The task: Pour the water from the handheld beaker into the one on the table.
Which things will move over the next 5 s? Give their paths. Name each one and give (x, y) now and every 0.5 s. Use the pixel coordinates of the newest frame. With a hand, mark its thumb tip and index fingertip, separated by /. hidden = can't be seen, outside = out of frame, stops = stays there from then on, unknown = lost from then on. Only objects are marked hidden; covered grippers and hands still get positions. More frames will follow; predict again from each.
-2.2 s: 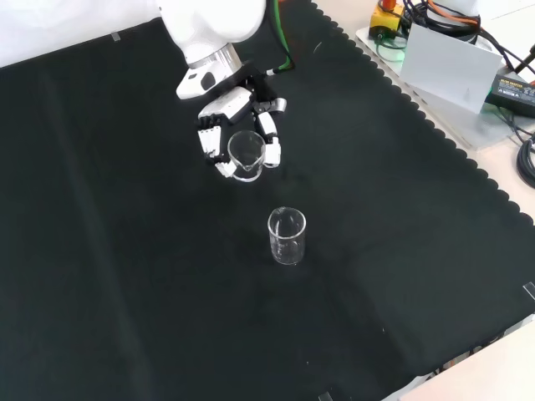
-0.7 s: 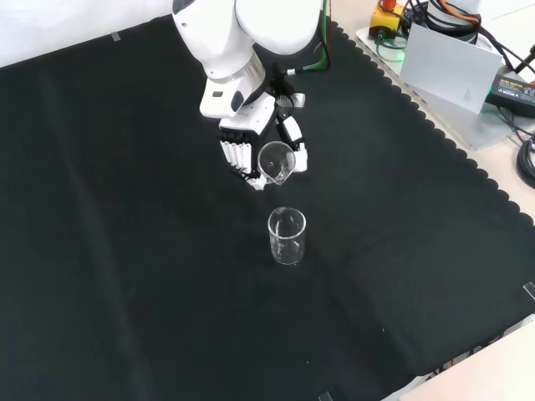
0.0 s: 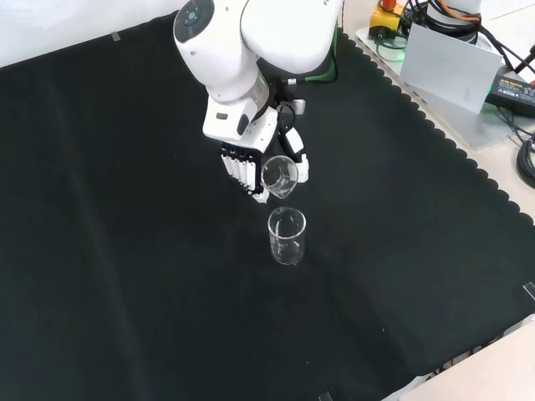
clear glass beaker: (279, 176) (283, 181) (285, 182) (287, 183) (288, 183) (288, 183) (287, 183) (286, 184) (290, 186) (294, 188) (294, 187)
white five-fingered robot hand: (301, 180)/(266, 195) (303, 183)/(269, 199) (304, 183)/(271, 199) (305, 183)/(272, 199) (306, 182)/(273, 198) (306, 182)/(273, 198) (305, 182)/(272, 198) (303, 182)/(271, 199) (307, 184)/(275, 201) stops

